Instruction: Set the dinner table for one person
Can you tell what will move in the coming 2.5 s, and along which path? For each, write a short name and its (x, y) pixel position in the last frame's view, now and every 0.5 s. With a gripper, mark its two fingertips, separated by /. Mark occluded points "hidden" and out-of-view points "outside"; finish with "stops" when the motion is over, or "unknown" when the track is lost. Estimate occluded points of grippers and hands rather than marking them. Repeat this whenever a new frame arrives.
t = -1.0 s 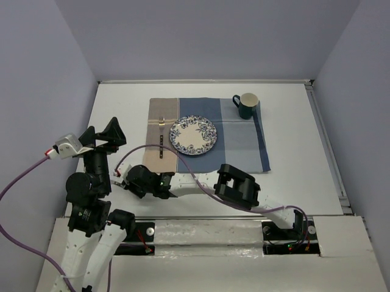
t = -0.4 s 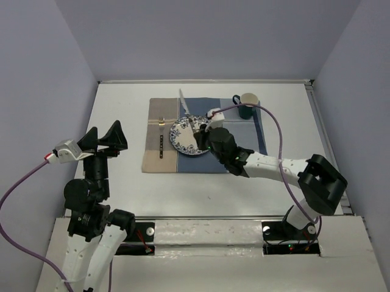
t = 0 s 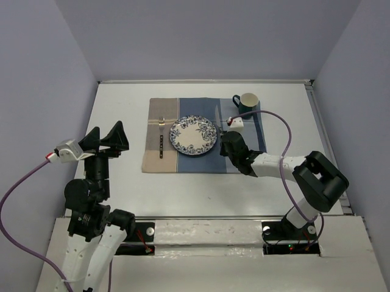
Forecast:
table knife with dark handle: (220, 127) (226, 132) stops
robot's left gripper: (98, 125)/(120, 120) (99, 125)/(121, 120) (99, 125)/(121, 120) (99, 125)/(121, 120) (111, 121)/(133, 119) (122, 117)/(143, 119)
robot's right gripper: (223, 143)/(223, 143) (229, 146)/(230, 146) (228, 144)/(229, 144) (224, 140)/(236, 141) (250, 120)/(268, 119) (302, 137)/(317, 139)

